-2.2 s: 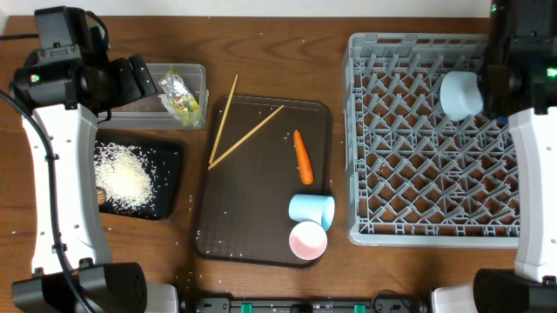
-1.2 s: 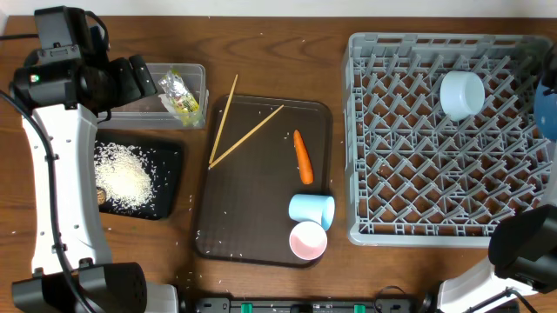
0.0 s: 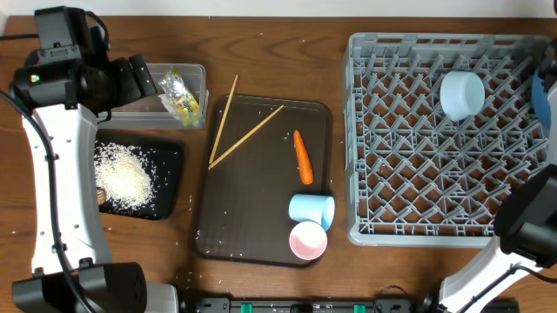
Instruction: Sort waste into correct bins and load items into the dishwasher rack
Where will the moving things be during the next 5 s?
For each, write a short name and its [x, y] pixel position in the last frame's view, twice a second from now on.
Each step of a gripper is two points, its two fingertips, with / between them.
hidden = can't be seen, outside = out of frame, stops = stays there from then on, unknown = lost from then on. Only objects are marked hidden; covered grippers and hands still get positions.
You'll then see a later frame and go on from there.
dark blue bowl: [548, 97] hidden hidden hidden hidden hidden [509, 122] [509, 122] [509, 122] [509, 122] hidden
robot's left gripper: [99, 96]/[146, 80] [99, 96]/[146, 80] [99, 96]/[146, 80] [99, 96]/[146, 80] [99, 96]/[146, 80] [99, 96]/[146, 80] [99, 96]/[146, 80] [99, 96]/[146, 80] [99, 94]/[146, 79] [99, 94]/[146, 78] [160, 91]/[206, 87]
robot's right gripper: outside outside outside [555, 74]/outside [526, 51]/outside [460, 30]/[517, 11] [329, 63]/[364, 37] [274, 124]/[295, 105] [275, 126]/[296, 114] [287, 142]/[312, 133] [365, 76]/[415, 73]

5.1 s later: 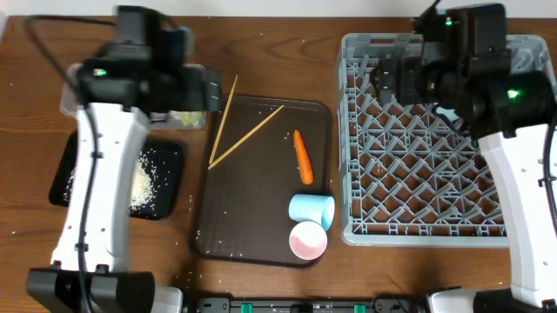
robot's left gripper: [178, 92]/[224, 93] [240, 115]/[281, 131] [178, 97]/[223, 96] [159, 95]/[205, 89] [159, 95]/[205, 89] [130, 97]/[174, 83] [112, 102]/[155, 83] stops
robot's right gripper: [376, 75]/[425, 74] [396, 77]/[442, 79] [326, 135]/[356, 131] [266, 177]/[295, 166] [261, 186]/[290, 175] [262, 186]/[289, 176] [280, 191]/[311, 186] [293, 199]/[325, 195] [299, 206]/[329, 204] [282, 167]/[307, 165] [292, 118]/[315, 117]

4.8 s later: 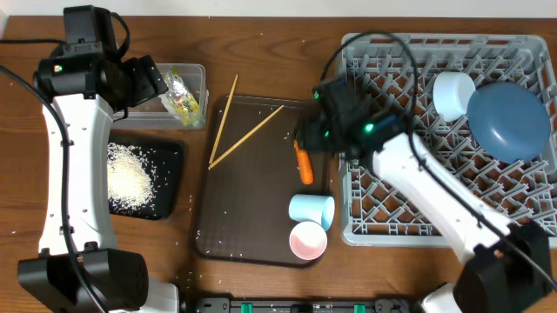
orange carrot: [303, 158] [303, 158] [303, 158] [303, 158] [303, 158] [300, 159] [286, 158] [232, 156] [134, 151] [121, 166] [123, 162]
robot's left gripper: [112, 102]/[155, 83] [112, 102]/[154, 82] [136, 100]/[179, 85] [234, 126]/[273, 128] [275, 149]/[311, 155] [282, 159]/[312, 165] [290, 164]/[298, 165] [225, 134]/[233, 133] [124, 146]/[131, 141] [113, 173]/[128, 156] [91, 147]/[117, 123]
robot's right gripper: [297, 131]/[321, 132] [283, 118]/[306, 115] [291, 112]/[318, 109] [420, 47]/[454, 57] [434, 62]/[470, 73] [436, 65]/[471, 76] [437, 67]/[473, 78] [438, 69]/[476, 80] [438, 69]/[476, 80] [438, 72]/[476, 82] [416, 70]/[455, 77]

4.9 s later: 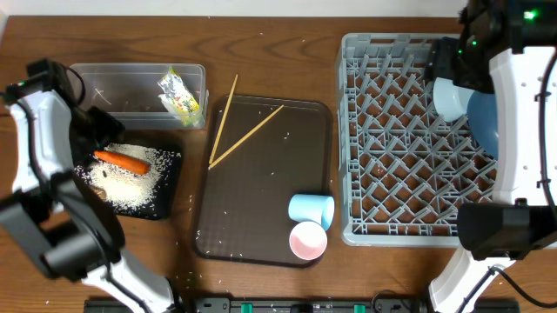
light blue cup: [312, 210] [312, 210] [312, 210] [312, 210] [312, 210] [312, 210] [312, 210] [312, 210] [311, 211] [311, 211] [298, 206]
robot's left gripper: [98, 159]/[120, 137] [157, 103]/[196, 100] [215, 112]/[247, 123] [225, 123]/[252, 134] [238, 132]/[259, 142] [237, 137]/[259, 146] [235, 141]/[259, 146] [242, 141]/[267, 146] [295, 173]/[318, 189] [308, 191]/[331, 208] [308, 195]/[316, 202]
robot's right gripper: [427, 73]/[465, 81] [374, 68]/[413, 69] [376, 77]/[414, 77] [375, 86]/[412, 87] [375, 87]/[412, 87] [373, 86]/[410, 86] [344, 90]/[380, 89] [353, 94]/[391, 94] [435, 85]/[474, 95] [435, 88]/[474, 97] [435, 91]/[474, 99]

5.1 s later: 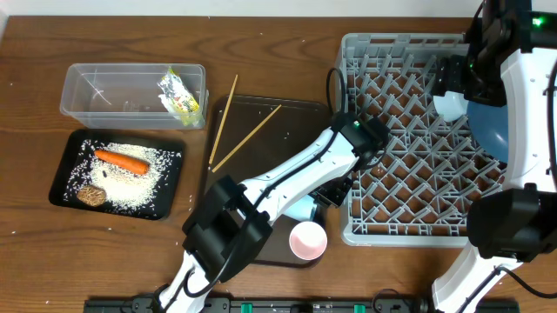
light blue cup: [295, 204] [282, 214] [278, 226] [273, 237] [269, 242] [266, 245] [263, 249] stops
pink cup: [308, 240] [308, 243] [308, 243] [308, 243] [308, 243] [308, 243] [308, 243] [306, 242] [302, 225] [305, 173] [277, 90]
robot's left gripper: [307, 195]/[316, 201] [298, 194]/[308, 202] [273, 198]/[283, 207] [268, 198]/[286, 212] [259, 207]/[278, 219] [220, 176]/[243, 182] [273, 199]/[296, 213] [283, 218]/[305, 231] [287, 236]/[287, 237] [291, 170]/[292, 170] [263, 92]/[263, 92]
robot's right gripper: [435, 91]/[474, 99] [435, 91]/[474, 99] [435, 91]/[474, 99] [435, 91]/[474, 99] [435, 93]/[474, 100] [434, 93]/[475, 100] [434, 92]/[475, 99] [434, 94]/[475, 101] [434, 94]/[475, 101] [400, 86]/[429, 89] [359, 69]/[361, 54]

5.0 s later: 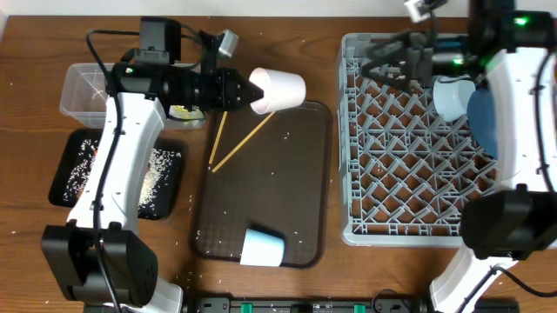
pink cup: [277, 90] [278, 81] [273, 74] [273, 70] [274, 65] [273, 63] [273, 63] [278, 60] [321, 53] [369, 68] [398, 85]
robot's left gripper: [263, 92]/[263, 92] [264, 81]/[264, 81] [260, 73]/[260, 73] [260, 71]/[260, 72] [259, 62]/[259, 63] [259, 63]/[259, 63] [259, 63]/[260, 63] [259, 63]/[260, 63] [258, 62]/[260, 62] [237, 74]/[242, 73] [213, 89]/[219, 88]
robot's right gripper: [359, 69]/[361, 54] [312, 70]/[310, 52] [300, 72]/[294, 55] [315, 64]/[309, 48] [282, 84]/[272, 62] [276, 82]/[267, 61] [274, 75]/[267, 60] [279, 71]/[273, 57] [313, 61]/[316, 53] [373, 76]/[391, 77] [390, 88]/[414, 89]

